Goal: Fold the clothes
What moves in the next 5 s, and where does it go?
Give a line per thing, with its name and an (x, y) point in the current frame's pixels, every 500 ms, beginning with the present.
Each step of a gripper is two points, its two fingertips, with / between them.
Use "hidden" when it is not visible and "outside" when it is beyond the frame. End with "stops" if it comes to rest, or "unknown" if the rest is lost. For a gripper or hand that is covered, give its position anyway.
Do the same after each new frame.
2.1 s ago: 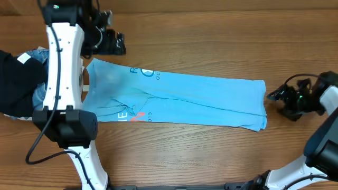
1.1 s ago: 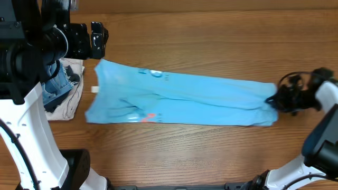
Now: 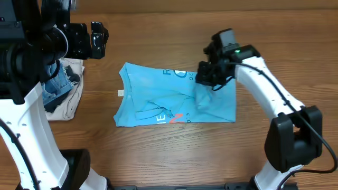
robot's left gripper: (69, 31)/(106, 33) (69, 31)/(106, 33) (69, 31)/(106, 33) (69, 32)/(106, 33) (69, 32)/(106, 33) (69, 32)/(106, 33) (70, 33)/(107, 32) (115, 82)/(133, 71) (120, 92)/(136, 85) (133, 94)/(144, 90) (128, 102)/(134, 91)
robot's right gripper: (199, 82)/(199, 82) (171, 84)/(175, 85) (203, 85)/(203, 85) (167, 77)/(167, 77) (176, 100)/(176, 100) (158, 114)/(158, 114) (204, 86)/(214, 86) (209, 90)/(222, 90) (211, 91)/(225, 91) stops

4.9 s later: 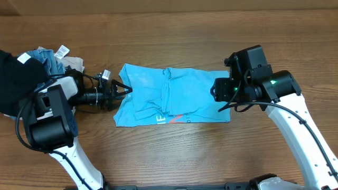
light blue printed T-shirt: (173, 96) (174, 96) (174, 99) (169, 101) (165, 104) stops
robot's left gripper: (126, 102)/(132, 91) (145, 102)/(153, 94) (145, 106)/(145, 106) (105, 113)/(106, 113) (148, 104)/(148, 104) (170, 98)/(170, 98) (170, 104)/(180, 103) (168, 83)/(195, 84) (107, 55)/(111, 54) (105, 55)/(113, 53) (107, 69)/(123, 68)
robot's right gripper: (212, 93)/(225, 93) (211, 92)/(225, 93) (212, 93)/(225, 94) (212, 94)/(225, 95) (223, 97)/(237, 101) (230, 93)/(243, 101) (230, 93)/(243, 100) (228, 90)/(238, 95) (157, 104)/(157, 104) (183, 81)/(183, 81) (183, 106)/(184, 106)

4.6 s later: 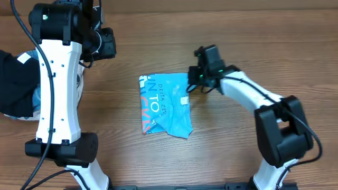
robot's left gripper: (103, 55)/(114, 52) (117, 85)/(130, 84) (137, 137)/(155, 133) (126, 141)/(144, 135) (124, 141)/(144, 134) (123, 141)/(144, 133) (118, 141)/(141, 134) (128, 105)/(137, 103) (141, 122)/(141, 122) (134, 126)/(134, 126) (128, 126)/(135, 126)
robot's right gripper: (192, 77)/(192, 77) (186, 112)/(189, 113) (190, 120)/(203, 122) (180, 123)/(191, 124) (178, 126)/(191, 125) (184, 133)/(184, 133) (196, 116)/(206, 116) (191, 113)/(191, 113) (178, 127)/(178, 127) (188, 123)/(188, 123) (193, 129)/(193, 129)

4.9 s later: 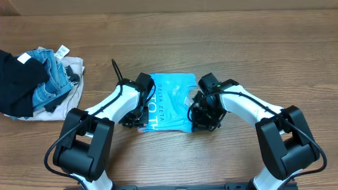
light blue printed T-shirt: (167, 102) (170, 101) (174, 101) (176, 100) (177, 101) (178, 101) (179, 102) (152, 82) (72, 61) (27, 68) (25, 77)
robot's left gripper: (131, 125)/(136, 125) (114, 104)/(134, 91) (144, 105)/(159, 97) (159, 101)/(160, 101) (158, 101)/(163, 98) (162, 99)/(171, 93) (168, 100)/(169, 100) (142, 81)/(143, 80) (71, 36)/(71, 36) (3, 74)/(4, 73) (9, 98)/(6, 76)
robot's right gripper: (193, 130)/(193, 130) (186, 114)/(196, 113) (187, 115)/(197, 114) (188, 116)/(198, 116) (184, 96)/(184, 96) (184, 102)/(184, 102) (184, 102)/(184, 102) (198, 89)/(198, 89) (200, 98)/(200, 98) (201, 102)/(201, 102) (201, 103)/(201, 103)

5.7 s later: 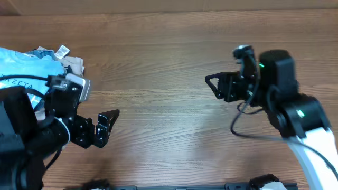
robot's left gripper: (83, 97)/(116, 109) (63, 104)/(101, 108) (63, 104)/(101, 108) (63, 104)/(101, 108) (63, 104)/(101, 108) (65, 93)/(104, 100) (98, 118)/(126, 124) (106, 119)/(132, 127) stops
robot's right gripper: (205, 80)/(218, 79) (210, 87)/(234, 80) (240, 111)/(268, 108) (230, 124)/(254, 124) (229, 134)/(252, 135) stops

